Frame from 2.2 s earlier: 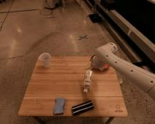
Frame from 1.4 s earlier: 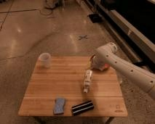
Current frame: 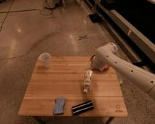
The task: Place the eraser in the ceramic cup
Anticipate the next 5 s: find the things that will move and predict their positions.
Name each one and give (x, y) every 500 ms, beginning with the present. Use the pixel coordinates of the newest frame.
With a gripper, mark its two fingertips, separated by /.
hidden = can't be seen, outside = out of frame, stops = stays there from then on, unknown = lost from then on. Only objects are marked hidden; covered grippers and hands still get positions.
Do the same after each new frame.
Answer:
robot's right gripper: (98, 69)/(84, 69) (100, 80)/(85, 78) (102, 91)/(87, 88) (99, 101)/(84, 97) (99, 104)/(83, 100) (99, 104)/(83, 100) (101, 107)/(84, 102) (97, 105)/(82, 97) (97, 108)/(82, 98) (94, 109)/(80, 98) (90, 110)/(81, 102)

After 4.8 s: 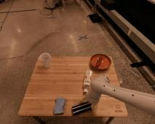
black eraser with white stripes: (83, 108) (82, 108) (85, 103) (88, 91) (82, 74) (76, 67) (76, 67) (72, 62) (68, 56) (61, 52) (55, 51)
robot's right gripper: (92, 111)/(79, 100) (87, 106)/(83, 103) (89, 98)/(88, 98) (91, 86)/(90, 85) (85, 70)/(84, 70) (79, 62)/(78, 61) (79, 62)/(78, 61) (75, 57)/(74, 56) (70, 51)/(70, 51) (65, 48)/(64, 47) (58, 46)/(57, 46)

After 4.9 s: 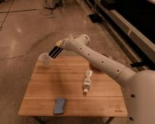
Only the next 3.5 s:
black eraser with white stripes: (56, 51) (51, 51) (49, 50) (48, 49) (47, 51) (47, 53) (46, 57) (46, 59)
robot's right gripper: (59, 46)/(59, 46) (54, 46)/(53, 46) (51, 44)/(50, 44) (50, 44)/(49, 44) (49, 45)/(48, 45) (53, 48)/(43, 47) (54, 49)/(40, 47) (54, 47)/(39, 45)

